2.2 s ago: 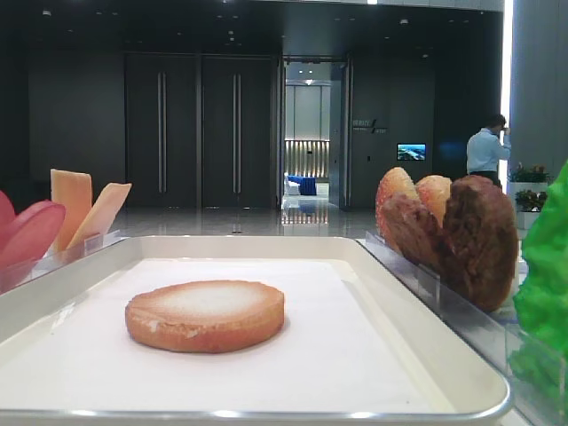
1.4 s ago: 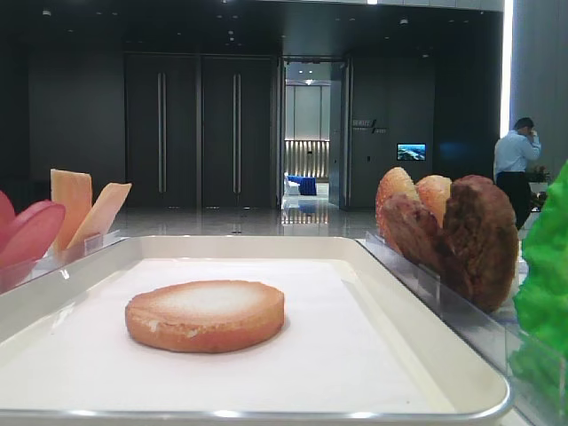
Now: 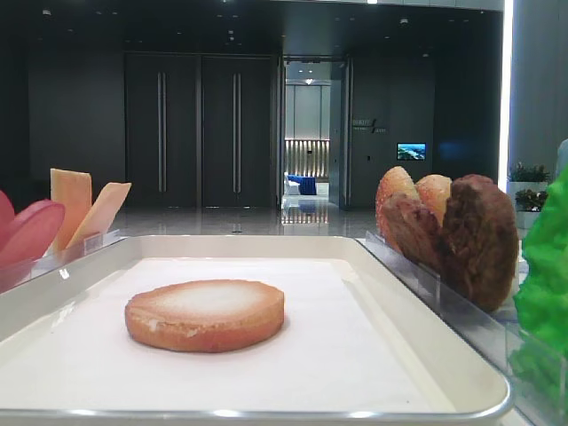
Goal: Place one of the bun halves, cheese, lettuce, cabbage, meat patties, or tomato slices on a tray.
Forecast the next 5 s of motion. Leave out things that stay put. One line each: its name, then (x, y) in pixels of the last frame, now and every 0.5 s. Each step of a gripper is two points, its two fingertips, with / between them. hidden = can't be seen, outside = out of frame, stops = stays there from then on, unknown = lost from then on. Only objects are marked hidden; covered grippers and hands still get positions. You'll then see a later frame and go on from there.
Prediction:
green lettuce leaf: (563, 253) (563, 253) (563, 253) (563, 253) (563, 253) (563, 253) (558, 242) (519, 167) (480, 93) (309, 81) (198, 111)

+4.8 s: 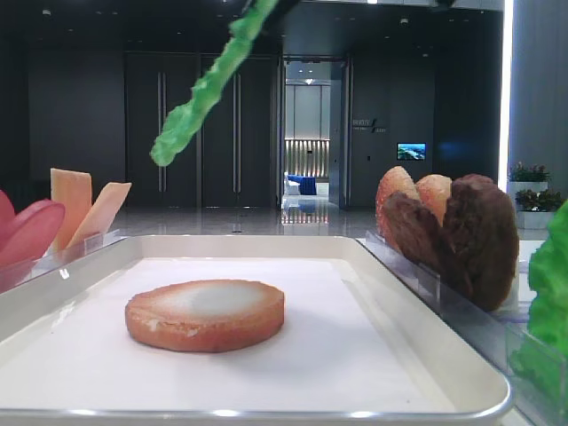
green lettuce leaf: (215, 78) (179, 146) (154, 200) (158, 209) (158, 210) (161, 215) (162, 216) (157, 222) (169, 252) (185, 287) (192, 303)
robot's right gripper: outside (116, 54)/(120, 58) (119, 96)/(123, 99) (122, 101)/(126, 105) (121, 102)/(124, 105) (121, 104)/(125, 107) (127, 109)/(131, 112) (132, 117)/(136, 120) (145, 175)/(149, 177) (133, 130)/(192, 168) outside/(300, 32)

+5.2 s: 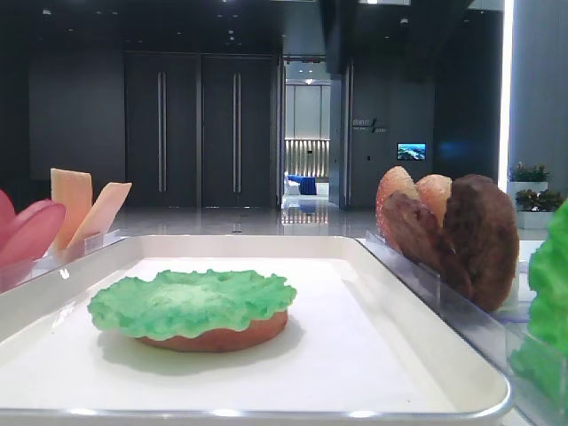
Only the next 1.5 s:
robot's right gripper: (308, 33)/(375, 54) outside outside outside

